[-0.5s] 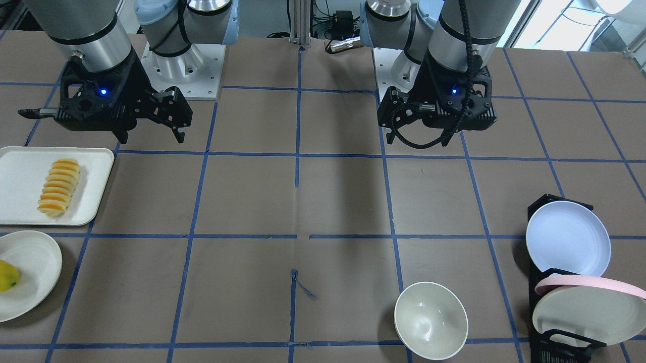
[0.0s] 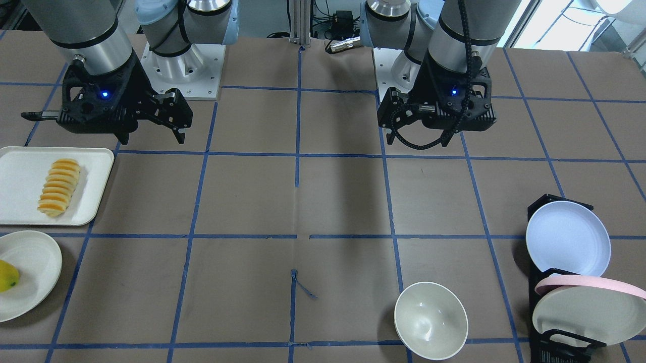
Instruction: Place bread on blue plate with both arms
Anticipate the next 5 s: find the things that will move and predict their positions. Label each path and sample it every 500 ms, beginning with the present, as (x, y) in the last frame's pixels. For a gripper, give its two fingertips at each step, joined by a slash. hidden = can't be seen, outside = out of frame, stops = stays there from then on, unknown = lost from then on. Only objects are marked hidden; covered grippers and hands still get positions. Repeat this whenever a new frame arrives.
light blue plate: (568, 240) (568, 240) (568, 240) (568, 240) (568, 240) (568, 240) (568, 240) (561, 231) (546, 213) (531, 196) (468, 203)
robot's left gripper: (440, 143)/(391, 141) (463, 142)/(415, 143) (559, 149)/(522, 163) (619, 165)/(598, 187) (621, 199)/(607, 222) (601, 209)/(591, 227) (596, 216)/(591, 226) (594, 219)/(594, 219) (592, 199)/(592, 199) (567, 173)/(567, 173) (500, 166)/(500, 166)
robot's right gripper: (181, 140)/(130, 141) (181, 140)/(130, 141) (161, 142)/(109, 143) (116, 145)/(67, 149) (71, 159)/(28, 163) (66, 177)/(28, 181) (74, 186)/(40, 189) (76, 189)/(47, 190) (64, 191)/(58, 191) stops

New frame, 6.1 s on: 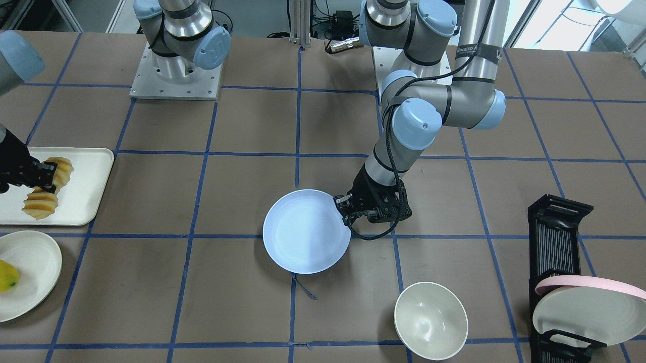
ridged golden bread: (47, 189) (108, 194) (198, 206) (271, 216) (292, 219) stops
robot's left gripper: (346, 222)/(346, 222) (338, 225)/(336, 225) (372, 218)/(337, 219) (413, 165)/(369, 168) (431, 140)/(385, 144) (434, 138)/(388, 143) (435, 141)/(389, 145) (434, 149)/(386, 153) stops
robot's right gripper: (54, 192)/(49, 192) (106, 196)/(101, 196) (201, 206)/(197, 206) (274, 218)/(270, 218) (302, 220)/(295, 219) (316, 224)/(281, 223) (272, 230)/(231, 228) (203, 206)/(155, 204) (196, 175)/(146, 173) (182, 170)/(131, 168) (181, 166)/(129, 164)

